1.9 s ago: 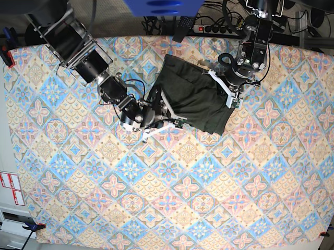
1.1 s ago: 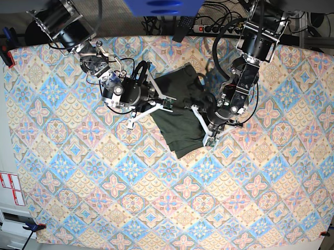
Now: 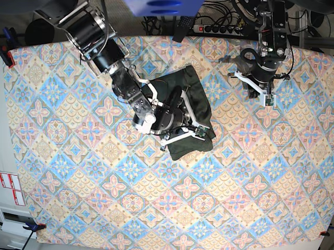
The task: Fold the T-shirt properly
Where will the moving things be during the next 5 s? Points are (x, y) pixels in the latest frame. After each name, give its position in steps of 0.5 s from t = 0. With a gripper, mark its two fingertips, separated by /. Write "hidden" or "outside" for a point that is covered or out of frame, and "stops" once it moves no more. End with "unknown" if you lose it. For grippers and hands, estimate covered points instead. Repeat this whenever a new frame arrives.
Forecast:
dark green T-shirt: (182, 111) (182, 111) (183, 110) (183, 109) (183, 109) (181, 110) (163, 114) (127, 121) (108, 125) (95, 126) (93, 126)
robot's left gripper: (249, 93)/(248, 93) (247, 90)/(247, 90) (249, 92)/(248, 92) (252, 98)/(252, 98) (283, 99)/(283, 99) (284, 99)/(283, 100) (284, 100)/(283, 100) (284, 102)/(283, 103) (280, 103)/(280, 104) (280, 103)/(279, 103) (275, 104)/(275, 104)
robot's right gripper: (183, 117)/(183, 118) (183, 116)/(183, 117) (192, 99)/(192, 100) (208, 104)/(208, 105) (208, 95)/(208, 95) (191, 105)/(190, 105) (174, 104)/(174, 105) (133, 115)/(133, 115) (108, 122)/(108, 122) (102, 125)/(102, 125) (95, 122)/(94, 122)

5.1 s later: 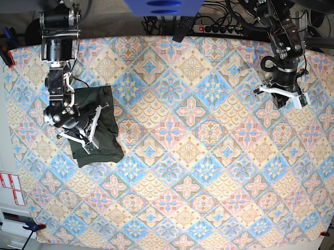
robot's left gripper: (275, 104)/(274, 104) (270, 99)/(269, 99) (270, 97)/(269, 98) (270, 97)/(269, 98) (269, 90)/(268, 90) (273, 63)/(272, 63) (272, 34)/(271, 34) (259, 12)/(258, 12) (243, 4)/(242, 4) (224, 2)/(223, 2) (207, 3)/(206, 3)
robot's right gripper: (93, 122)/(92, 122) (85, 124)/(84, 124) (91, 113)/(91, 113) (112, 113)/(111, 113) (108, 116)/(107, 116) (92, 63)/(91, 64) (84, 35)/(83, 36) outside outside outside outside

